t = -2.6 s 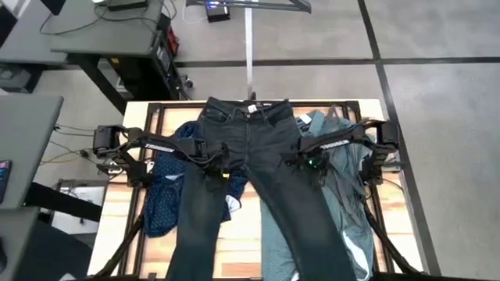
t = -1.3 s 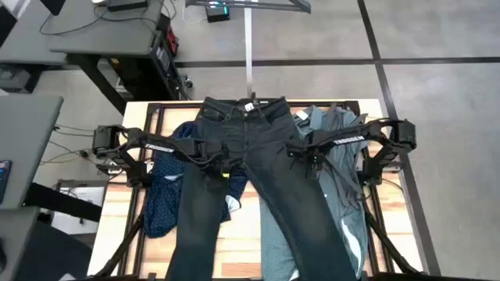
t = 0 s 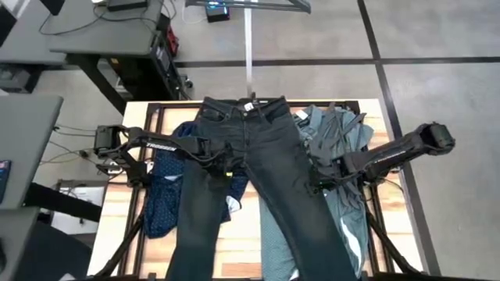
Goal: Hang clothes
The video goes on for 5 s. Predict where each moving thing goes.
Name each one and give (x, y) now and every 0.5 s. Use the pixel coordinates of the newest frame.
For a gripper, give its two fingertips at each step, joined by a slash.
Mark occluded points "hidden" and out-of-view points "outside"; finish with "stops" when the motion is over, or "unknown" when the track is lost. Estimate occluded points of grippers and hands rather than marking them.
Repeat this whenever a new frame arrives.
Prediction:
dark jeans: (251, 190) (250, 191) (248, 192) (247, 193) (244, 195) (241, 196) (237, 198) (235, 199) stops
teal button-up shirt: (316, 196) (315, 196) (313, 198) (311, 199) (310, 199) (309, 199) (306, 200) (304, 199) (301, 198) stops
gray hanger: (314, 172) (314, 172) (312, 174) (311, 176) (309, 179) (305, 182) (300, 186) (296, 188) (287, 190) stops
gray hanger: (338, 160) (337, 160) (335, 163) (334, 165) (332, 167) (330, 168) (324, 169) (320, 171) (316, 173) stops
left gripper: (213, 187)/(218, 187) (213, 187)/(218, 187) (213, 186)/(218, 186) (213, 186)/(218, 186) (219, 180)/(224, 180) (224, 166)/(229, 164) (193, 145)/(198, 143) (186, 141)/(191, 140) stops
right gripper: (309, 193)/(312, 176) (307, 194)/(308, 182) (304, 196)/(305, 187) (301, 198)/(302, 193) (280, 197)/(281, 192) (260, 203)/(260, 198) (244, 195)/(246, 191) (233, 197)/(236, 195) (222, 181)/(226, 178) (214, 185)/(219, 185) (227, 184)/(242, 184)

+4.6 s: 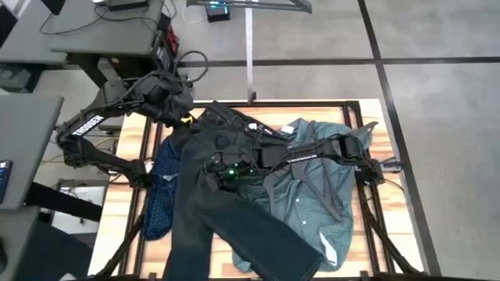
dark jeans: (232, 197) (232, 197) (232, 197) (232, 197) (232, 197) (232, 197) (232, 197) (227, 196) (217, 191) stops
left gripper: (184, 142)/(189, 140) (184, 137)/(188, 136) (183, 149)/(188, 148) (182, 161)/(187, 160) (182, 175)/(187, 174) (183, 194)/(187, 194) (183, 197)/(187, 197) (170, 195)/(174, 196) (138, 181)/(144, 181) (133, 176)/(139, 177) (144, 179)/(150, 180)
right gripper: (212, 187)/(218, 188) (231, 183)/(248, 183) (250, 190)/(265, 190) (268, 196)/(282, 197) (284, 209)/(293, 207) (291, 248)/(284, 227) (291, 253)/(285, 240) (281, 251)/(277, 246) (216, 252)/(214, 247) (194, 259)/(192, 252) (203, 272)/(196, 259)

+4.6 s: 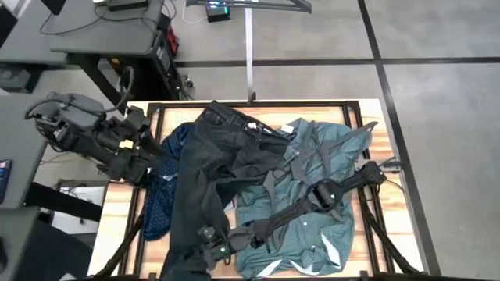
gray hanger: (285, 190) (285, 190) (285, 190) (285, 190) (285, 190) (285, 190) (285, 190) (286, 191) (287, 192) (288, 190) (295, 179)
left gripper: (134, 176)/(139, 176) (147, 180)/(152, 181) (152, 182)/(157, 183) (158, 184)/(163, 184) (184, 183)/(189, 183) (206, 189)/(211, 188) (208, 199)/(214, 199) (205, 203)/(211, 202) stops
right gripper: (192, 261)/(190, 254) (205, 275)/(198, 261) (228, 249)/(216, 240) (253, 199)/(238, 194) (276, 172)/(260, 169) (282, 171)/(268, 169) (269, 183)/(260, 180) (264, 187)/(259, 184) (264, 187)/(260, 186) (267, 187)/(263, 185) (280, 174)/(276, 172)

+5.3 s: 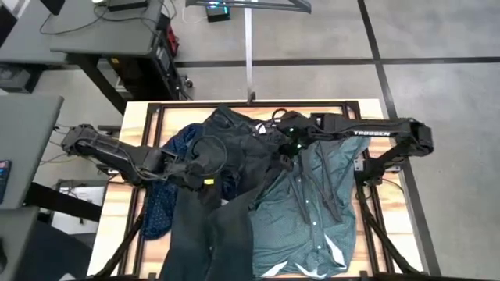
gray hanger: (298, 173) (294, 173) (294, 174) (298, 176) (303, 178) (333, 187) (337, 202) stops
gray hanger: (320, 174) (320, 174) (320, 175) (325, 175) (330, 176) (340, 183) (331, 194) stops
left gripper: (204, 206)/(209, 205) (204, 206)/(209, 205) (204, 206)/(209, 205) (203, 206)/(209, 206) (203, 207)/(209, 206) (203, 207)/(209, 206) (203, 207)/(209, 206) (211, 204)/(217, 202) (236, 233)/(246, 227) (245, 250)/(260, 238) (249, 251)/(265, 238)
right gripper: (287, 166)/(284, 165) (287, 165)/(284, 164) (291, 163)/(287, 162) (307, 162)/(303, 160) (323, 160)/(319, 158) (340, 169)/(335, 168) (324, 185)/(320, 183) (328, 185)/(317, 182) (323, 192)/(310, 187) (312, 203)/(299, 190) (307, 207)/(293, 190)

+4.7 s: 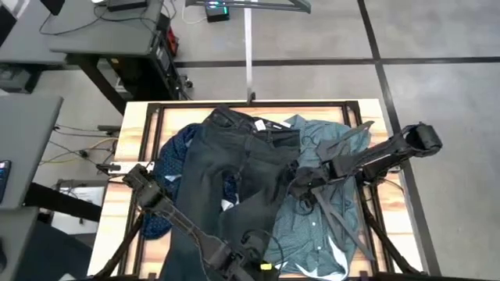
teal button-up shirt: (308, 200) (308, 200) (308, 200) (308, 200) (308, 200) (305, 198) (301, 196) (300, 197) (298, 199) (295, 200) (294, 200)
gray hanger: (337, 203) (336, 203) (336, 203) (335, 204) (335, 204) (326, 204) (316, 205) (323, 206) stops
gray hanger: (328, 196) (328, 196) (328, 196) (328, 196) (328, 196) (322, 196) (315, 197) (320, 198) stops
left gripper: (247, 254)/(264, 240) (250, 248)/(266, 237) (253, 243)/(268, 233) (256, 237)/(270, 229) (260, 232)/(267, 228) (252, 232)/(257, 229) (238, 233)/(242, 231) (228, 233)/(232, 230) (216, 233)/(220, 230) (206, 233)/(210, 231) (201, 235)/(205, 233)
right gripper: (307, 208)/(295, 191) (306, 207)/(293, 190) (305, 207)/(291, 188) (305, 207)/(289, 187) (305, 207)/(290, 190) (307, 202)/(293, 190) (312, 195)/(298, 187) (318, 192)/(303, 184) (316, 193)/(300, 183) (307, 196)/(292, 184) (297, 201)/(285, 186)

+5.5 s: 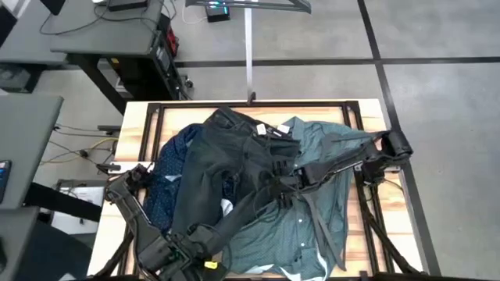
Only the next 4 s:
dark jeans: (223, 187) (220, 186) (214, 187) (209, 188) (206, 189) (204, 190) stops
left gripper: (195, 237)/(200, 235) (181, 241)/(185, 239) (175, 242)/(180, 240) (174, 241)/(179, 240) (173, 242)/(177, 241) (170, 245)/(175, 244) (167, 249)/(172, 247) (163, 250)/(169, 248) (153, 255)/(160, 253)
right gripper: (287, 205)/(277, 188) (294, 193)/(285, 182) (271, 171)/(265, 167) (244, 156)/(239, 153) (230, 157)/(225, 155) (226, 154)/(221, 152) (235, 144)/(228, 142) (252, 150)/(241, 148) (254, 180)/(242, 177)

